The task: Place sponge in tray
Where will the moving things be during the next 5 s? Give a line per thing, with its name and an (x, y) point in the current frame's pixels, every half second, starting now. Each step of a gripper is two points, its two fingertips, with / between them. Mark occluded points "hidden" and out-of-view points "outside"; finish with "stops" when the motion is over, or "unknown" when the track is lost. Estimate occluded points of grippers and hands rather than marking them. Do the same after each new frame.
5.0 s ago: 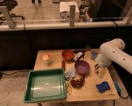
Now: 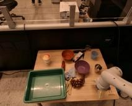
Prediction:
blue sponge: (103, 87) (103, 87) (103, 87) (103, 86) (103, 85) (102, 84) (102, 83) (102, 83) (102, 82) (101, 81) (101, 80)
robot's right gripper: (100, 97)/(93, 82) (100, 97)/(93, 82) (100, 97)/(94, 83) (102, 96)/(95, 81) (105, 94)/(98, 80) (107, 93)/(102, 81) (105, 88)/(104, 84) (105, 87)/(104, 85) (105, 86)/(104, 83) (105, 83)/(104, 80) (104, 79)/(103, 77)

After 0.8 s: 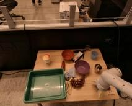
blue sponge: (103, 87) (103, 86) (103, 85) (102, 85) (102, 84) (102, 83) (102, 82) (101, 81) (101, 81) (100, 79) (99, 76)
robot's right gripper: (100, 97)/(94, 83) (101, 97)/(94, 82) (104, 95)/(97, 80) (107, 94)/(100, 80) (106, 90)/(103, 83) (105, 86)/(104, 85) (106, 88)/(103, 83) (106, 85)/(104, 82) (105, 81)/(104, 79) (103, 77)/(102, 75) (103, 74)/(102, 72)

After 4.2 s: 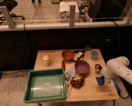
blue sponge: (101, 80) (100, 77) (98, 74) (97, 71) (95, 68) (94, 65) (92, 62) (91, 59) (89, 56) (86, 55) (84, 56)
robot's right gripper: (104, 79)/(103, 77) (103, 76)/(102, 74) (103, 73)/(102, 71) (102, 70)/(100, 67) (99, 66)/(98, 64) (98, 63)/(97, 61) (96, 60)/(95, 58) (94, 58)/(93, 56) (91, 55)/(90, 54) (88, 54)/(87, 53) (85, 54)/(85, 54)

